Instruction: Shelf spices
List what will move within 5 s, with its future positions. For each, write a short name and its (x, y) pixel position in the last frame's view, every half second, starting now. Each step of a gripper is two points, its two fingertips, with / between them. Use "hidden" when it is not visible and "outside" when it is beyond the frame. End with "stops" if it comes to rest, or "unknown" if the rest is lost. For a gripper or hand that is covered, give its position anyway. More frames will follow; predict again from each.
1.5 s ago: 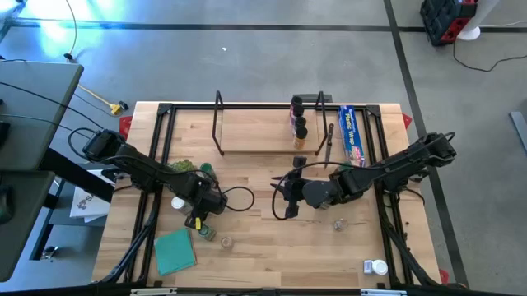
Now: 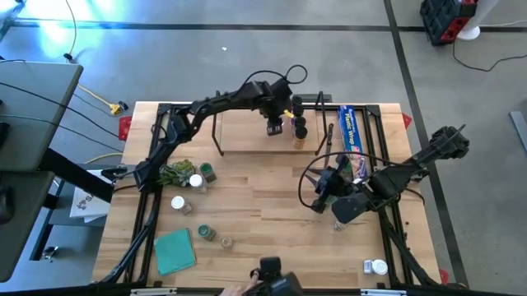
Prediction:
robot's left gripper: (277, 114)/(279, 122) (280, 111)/(282, 121) (277, 105)/(279, 118) (277, 114)/(279, 122) (279, 116)/(280, 122) (281, 113)/(283, 119) (286, 106)/(289, 112) (283, 105)/(286, 111) (281, 104)/(284, 110) (280, 104)/(283, 110) (282, 101)/(285, 107)

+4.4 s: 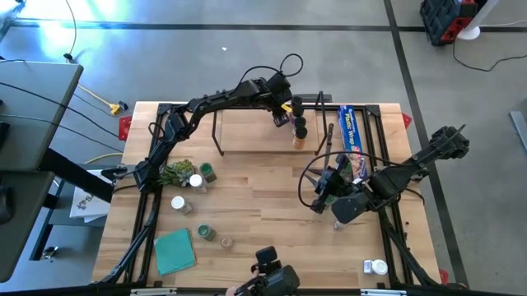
robot's left gripper: (280, 105)/(283, 111) (282, 101)/(284, 107) (282, 109)/(284, 116) (260, 136)/(261, 144) (233, 147)/(236, 154) stops
robot's right gripper: (305, 174)/(307, 170) (305, 174)/(307, 170) (317, 190)/(318, 186) (350, 231)/(352, 225) (342, 230)/(345, 216) (336, 241)/(338, 232) (282, 200)/(284, 191) (260, 145)/(262, 137) (272, 141)/(273, 133) (275, 137)/(277, 128) (276, 134)/(278, 125)

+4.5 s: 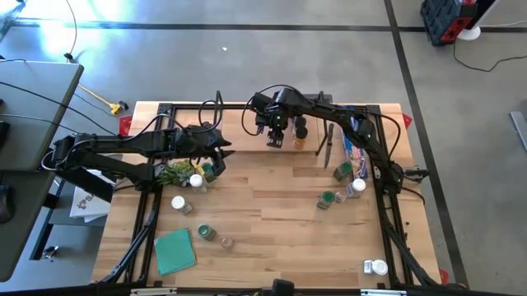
robot's right gripper: (275, 137)/(277, 128) (276, 134)/(278, 125) (279, 136)/(281, 126) (280, 136)/(282, 126) (278, 130)/(280, 120) (278, 127)/(279, 122) (279, 124)/(280, 123) (279, 120)/(279, 119) (296, 107)/(296, 106) (298, 113)/(298, 113) (300, 109)/(300, 109)

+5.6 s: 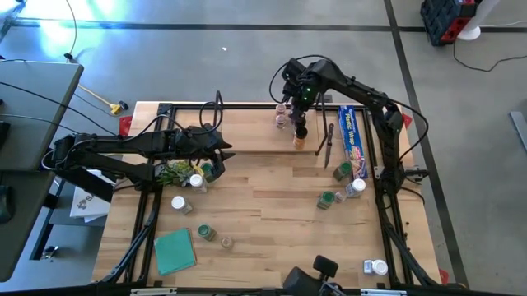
robot's right gripper: (299, 108)/(300, 108) (298, 125)/(298, 124) (298, 122)/(298, 121) (302, 117)/(302, 116) (300, 118)/(300, 117) (302, 117)/(302, 117) (299, 118)/(299, 118) (298, 119)/(299, 119) (298, 120)/(298, 119) (299, 119)/(299, 119) (299, 130)/(299, 129)

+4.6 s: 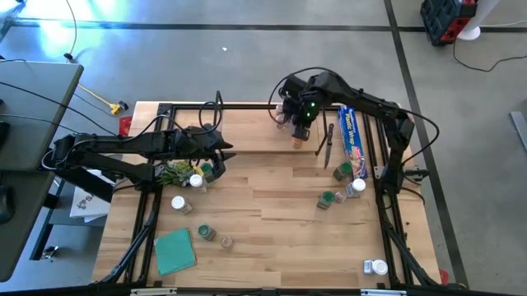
robot's right gripper: (299, 126)/(299, 126) (299, 130)/(299, 130) (307, 153)/(307, 152) (329, 192)/(329, 191) (340, 207)/(339, 197) (343, 203)/(341, 190) (341, 200)/(340, 191) (340, 196)/(340, 190) (333, 175)/(335, 169) (274, 156)/(275, 150) (277, 141)/(277, 136)

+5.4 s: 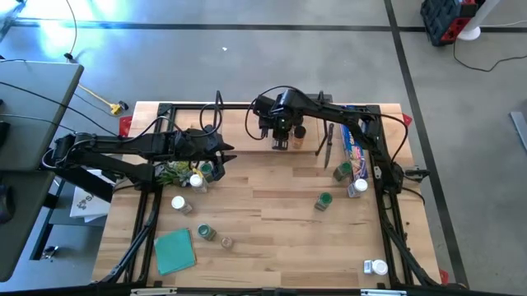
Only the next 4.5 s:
robot's left gripper: (234, 148)/(237, 155) (234, 148)/(237, 155) (234, 148)/(237, 155) (235, 148)/(237, 155) (235, 148)/(237, 155) (234, 148)/(236, 156) (230, 151)/(232, 159) (215, 153)/(218, 161) (209, 163)/(212, 170) (209, 166)/(212, 173)
robot's right gripper: (279, 137)/(280, 132) (279, 139)/(280, 131) (280, 137)/(281, 128) (281, 137)/(283, 126) (280, 137)/(282, 126) (277, 129)/(278, 117) (274, 147)/(273, 140) (255, 205)/(254, 200) (230, 234)/(228, 228) (228, 251)/(222, 233)

